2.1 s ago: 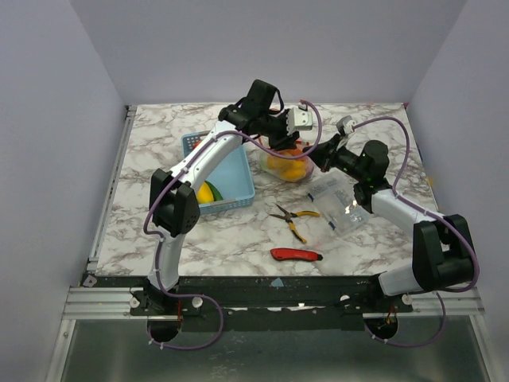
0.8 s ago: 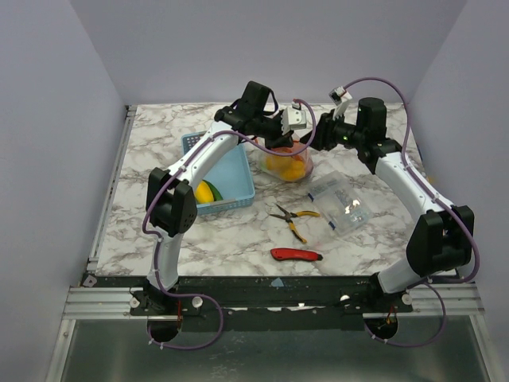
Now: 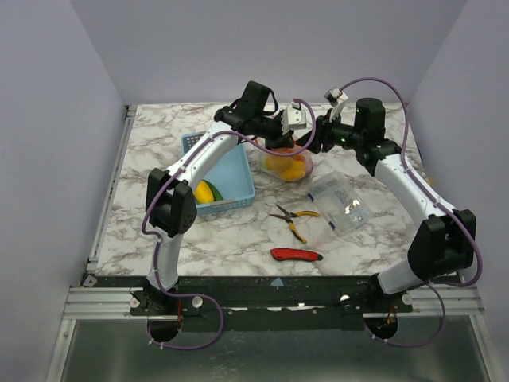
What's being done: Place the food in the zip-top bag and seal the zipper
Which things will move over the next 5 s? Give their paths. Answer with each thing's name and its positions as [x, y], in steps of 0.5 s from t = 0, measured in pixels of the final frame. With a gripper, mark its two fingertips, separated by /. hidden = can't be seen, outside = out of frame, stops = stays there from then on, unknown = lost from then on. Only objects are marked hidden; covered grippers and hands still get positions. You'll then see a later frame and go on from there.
orange carrot: [289, 149] [288, 149] [288, 149] [286, 149] [285, 149] [285, 149] [285, 149] [285, 149] [280, 150] stops
robot's right gripper: [297, 141]/[302, 138] [297, 142]/[300, 140] [297, 140]/[297, 140] [287, 136]/[287, 136] [286, 136]/[294, 134] [296, 148]/[301, 146] [291, 144]/[293, 143] stops

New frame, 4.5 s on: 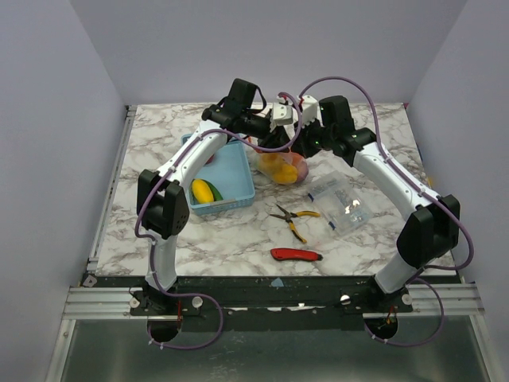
clear zip-top bag of food: [279, 163] [281, 161] [283, 158] [285, 156] [289, 156] [285, 155] [281, 157] [279, 160] stops
orange carrot: [277, 150] [277, 147] [278, 145] [278, 143] [276, 143] [272, 142] [267, 146] stops
robot's left gripper: [290, 143]/[290, 150] [291, 137]/[292, 147] [290, 139]/[290, 140] [290, 132]/[290, 133] [287, 131]/[288, 132] [282, 129]/[283, 130] [279, 130]/[279, 131] [282, 134]/[282, 135] [270, 118]/[281, 131] [239, 136]/[251, 135] [248, 140]/[258, 140]
robot's right gripper: [291, 149]/[291, 149] [291, 145]/[291, 145] [293, 143]/[293, 143] [304, 132]/[304, 132] [323, 129]/[323, 129] [325, 128]/[325, 128] [303, 130]/[319, 122] [294, 137]/[304, 126] [297, 144]/[297, 144] [299, 140]/[299, 140] [298, 138]/[298, 138]

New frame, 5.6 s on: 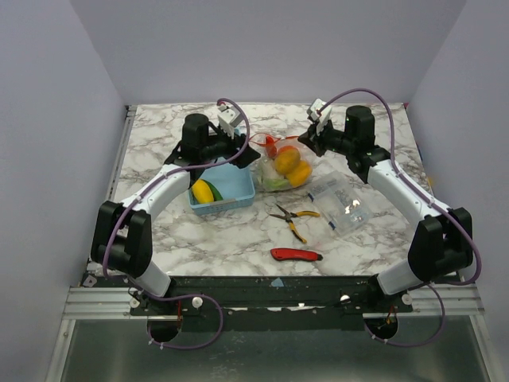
clear zip-top bag of food: [282, 163] [284, 162] [288, 155] [287, 150] [283, 157] [287, 153] [283, 143] [288, 144] [301, 149] [299, 152] [298, 153]
orange carrot: [271, 147] [273, 146] [275, 139] [277, 133] [276, 139] [277, 137] [275, 129] [277, 133] [285, 135] [282, 138] [281, 138]
robot's left gripper: [248, 143]/[260, 154] [250, 133]/[258, 144] [259, 138]/[259, 138] [270, 127]/[270, 127] [270, 119]/[270, 119] [273, 132]/[273, 132] [271, 129]/[272, 129] [270, 118]/[270, 118] [257, 116]/[268, 126] [271, 123]/[279, 127] [267, 125]/[275, 127]
robot's right gripper: [299, 138]/[299, 138] [299, 137]/[299, 137] [300, 135]/[300, 135] [305, 118]/[305, 118] [313, 106]/[313, 106] [312, 118]/[312, 118] [310, 122]/[310, 122] [312, 112]/[312, 112] [308, 122]/[308, 122] stops

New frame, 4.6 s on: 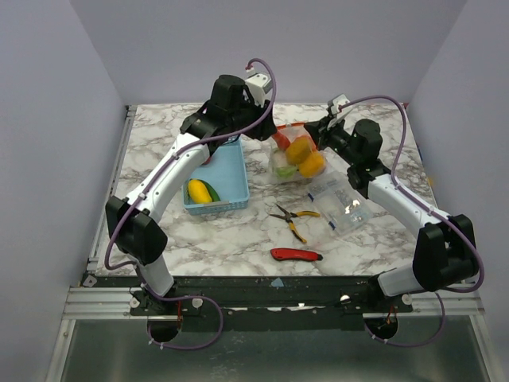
robot's left gripper: [269, 126]/[277, 130] [266, 126]/[272, 127] [266, 123]/[272, 124] [268, 122]/[271, 123] [267, 129]/[273, 129] [263, 137]/[272, 138] [262, 128]/[271, 128] [265, 132]/[269, 131] [262, 129]/[268, 128] [265, 130]/[271, 129] [269, 125]/[275, 125]

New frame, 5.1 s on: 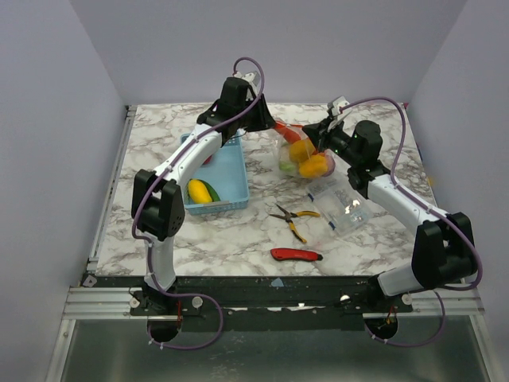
clear zip-top bag of food: [303, 152] [303, 152] [303, 152] [303, 155] [305, 157] [291, 153] [282, 154] [282, 156] [282, 158] stops
orange carrot: [287, 133] [288, 133] [289, 133] [283, 134] [278, 135] [275, 128] [278, 133] [280, 140] [284, 144] [284, 148] [285, 149]
robot's left gripper: [270, 124]/[275, 124] [273, 122]/[277, 122] [275, 126]/[280, 126] [268, 128]/[269, 128] [269, 128]/[270, 128] [260, 124]/[261, 123] [260, 126]/[261, 126] [260, 139]/[268, 136] [248, 114]/[259, 122] [273, 124]/[279, 142] [274, 133]/[276, 142]
robot's right gripper: [302, 127]/[302, 127] [302, 127]/[302, 127] [301, 127]/[301, 127] [302, 126]/[302, 126] [301, 126]/[301, 126] [298, 126]/[298, 126] [291, 127]/[291, 127] [290, 131]/[290, 131] [291, 132]/[291, 132] [289, 139]/[289, 139] [289, 139]/[289, 139]

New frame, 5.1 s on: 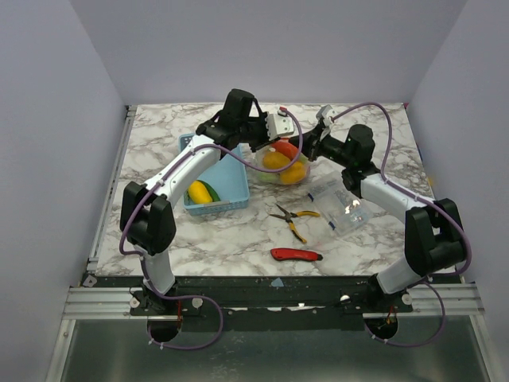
clear zip-top bag of food: [282, 161] [281, 159] [277, 162] [275, 166] [275, 168] [275, 168] [277, 169] [277, 169] [278, 166] [287, 154] [292, 152]
orange carrot: [285, 149] [285, 145] [275, 149] [274, 152] [276, 153] [278, 154] [279, 154] [280, 155] [282, 152] [287, 138] [289, 135]
robot's left gripper: [275, 136]/[276, 141] [273, 137]/[274, 138] [268, 140]/[268, 142] [265, 145]/[266, 146] [270, 147]/[270, 149] [272, 147]/[272, 148] [275, 138]/[276, 143] [272, 140]/[275, 148] [273, 142]/[273, 144] [270, 137]/[271, 139] [262, 137]/[266, 141]
robot's right gripper: [289, 139]/[289, 139] [294, 132]/[294, 132] [305, 125]/[305, 125] [290, 131]/[299, 117] [282, 147]/[285, 136] [280, 144]/[281, 140] [281, 144]/[281, 144] [282, 144]/[282, 144] [285, 141]/[285, 141] [306, 124]/[306, 124] [312, 121]/[312, 121]

